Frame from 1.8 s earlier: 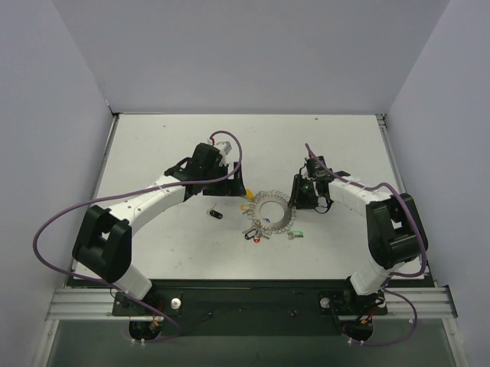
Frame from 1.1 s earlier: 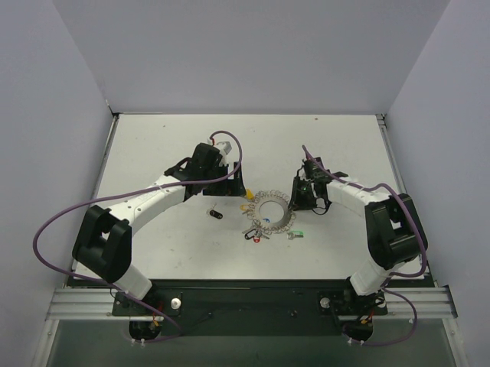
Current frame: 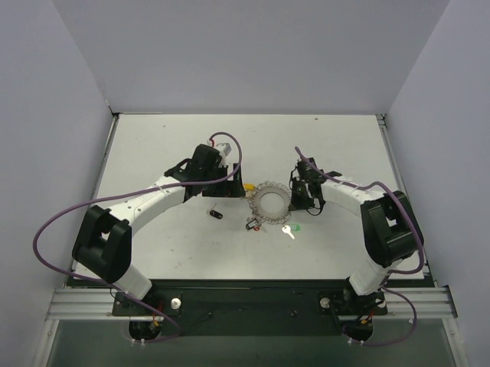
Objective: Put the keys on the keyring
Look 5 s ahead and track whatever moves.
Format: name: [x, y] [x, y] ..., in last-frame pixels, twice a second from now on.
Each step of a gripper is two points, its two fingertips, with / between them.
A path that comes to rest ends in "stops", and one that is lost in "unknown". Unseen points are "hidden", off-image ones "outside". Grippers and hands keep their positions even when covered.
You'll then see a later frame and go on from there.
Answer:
robot's left gripper: [222, 194]/[244, 194] [221, 194]/[243, 194] [223, 188]/[243, 190] [223, 174]/[242, 181] [223, 174]/[242, 182] [221, 175]/[240, 184] [222, 175]/[241, 184] [224, 178]/[242, 186] stops
robot's right gripper: [290, 208]/[293, 209] [291, 201]/[294, 201] [288, 195]/[291, 195] [287, 187]/[289, 187] [283, 187]/[285, 187] [283, 208]/[294, 208] [285, 206]/[302, 206] [293, 207]/[304, 208] [291, 212]/[300, 213] stops

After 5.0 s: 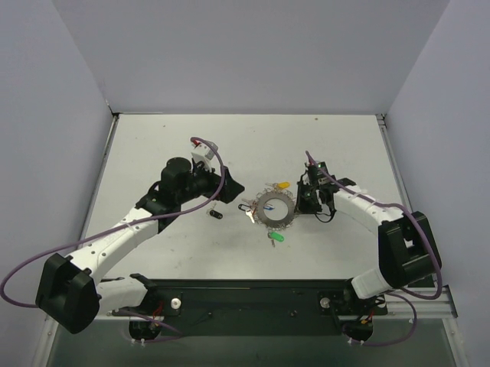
metal keyring disc with tagged keys: [275, 209] [275, 209] [275, 209] [275, 209] [275, 209] [275, 209] [275, 209] [276, 209] [278, 207] [291, 187] [284, 190]
robot's left gripper: [224, 180]/[243, 187] [228, 185]/[246, 190] [227, 192]/[247, 197] [227, 193]/[247, 197] [230, 194]/[249, 198] [230, 194]/[249, 199] [230, 194]/[249, 199] [230, 194]/[249, 199] [229, 193]/[248, 198] [225, 175]/[245, 182] [229, 167]/[246, 179]
robot's right gripper: [294, 212]/[298, 212] [289, 206]/[298, 206] [284, 205]/[293, 205] [282, 199]/[291, 199] [286, 193]/[296, 194] [292, 195]/[301, 197] [293, 199]/[299, 201] [293, 199]/[298, 201] [294, 195]/[297, 196] [298, 177]/[301, 178] [288, 179]/[290, 178]

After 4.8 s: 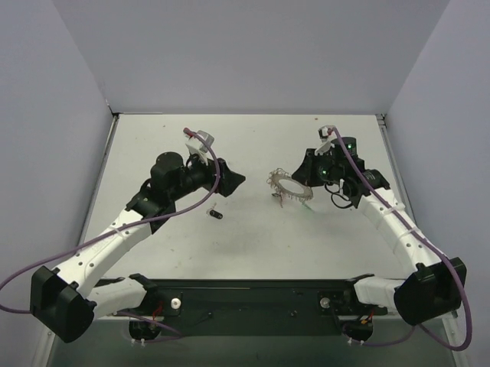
metal keyring disc with tagged keys: [290, 186] [272, 199] [260, 215] [259, 220] [259, 223] [261, 222] [263, 219] [254, 232] [250, 238] stops
robot's left gripper: [225, 167]/[244, 177] [238, 172]/[251, 188] [257, 183]/[261, 200] [267, 194]/[268, 202] [268, 197]/[268, 202] [269, 201]/[269, 201] [268, 198]/[268, 198] [263, 191]/[263, 191] [245, 197]/[251, 201] [221, 216]/[239, 221] [209, 215]/[229, 217]
robot's right gripper: [292, 176]/[295, 176] [278, 187]/[280, 185] [269, 200]/[270, 197] [268, 201]/[268, 199] [268, 203]/[268, 200] [268, 204]/[268, 201] [272, 196]/[276, 185] [273, 193]/[280, 178] [266, 205]/[278, 193] [260, 214]/[273, 208] [255, 206]/[264, 204]

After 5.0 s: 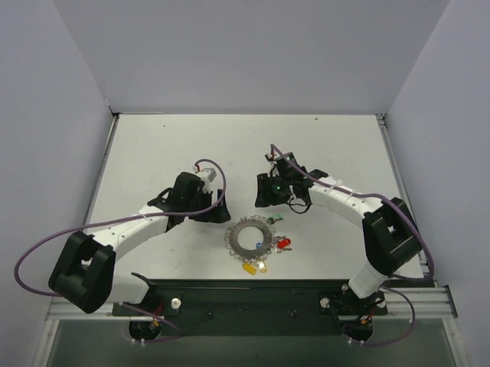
robot's right gripper: [256, 205]/[265, 204] [251, 209]/[259, 207] [246, 213]/[253, 211] [244, 217]/[251, 215] stops

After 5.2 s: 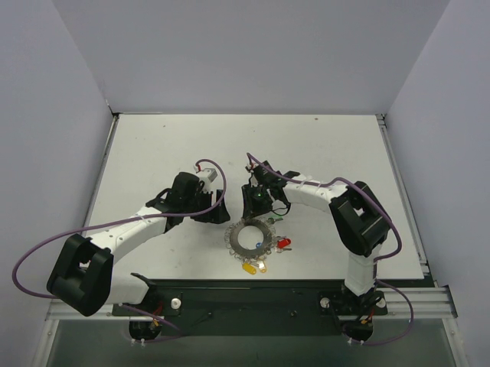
metal keyring disc with tagged keys: [250, 238] [250, 238] [250, 237] [247, 231] [239, 225] [242, 222] [247, 233] [254, 245] [259, 250] [257, 240] [253, 222]
robot's left gripper: [212, 215]/[229, 218] [212, 215]/[229, 218] [211, 214]/[228, 217] [212, 201]/[228, 208] [230, 194]/[236, 206] [238, 197]/[239, 206] [239, 197]/[240, 207] [235, 200]/[235, 211] [236, 202]/[236, 213] [238, 199]/[237, 208] [241, 197]/[241, 205]
robot's right gripper: [244, 218]/[250, 217] [243, 218]/[248, 218] [245, 218]/[247, 217] [244, 210]/[245, 209] [243, 214]/[243, 212] [247, 214]/[246, 211] [249, 213]/[248, 210] [258, 225]/[256, 222] [262, 234]/[259, 231] [250, 213]/[248, 211] [248, 196]/[246, 195]

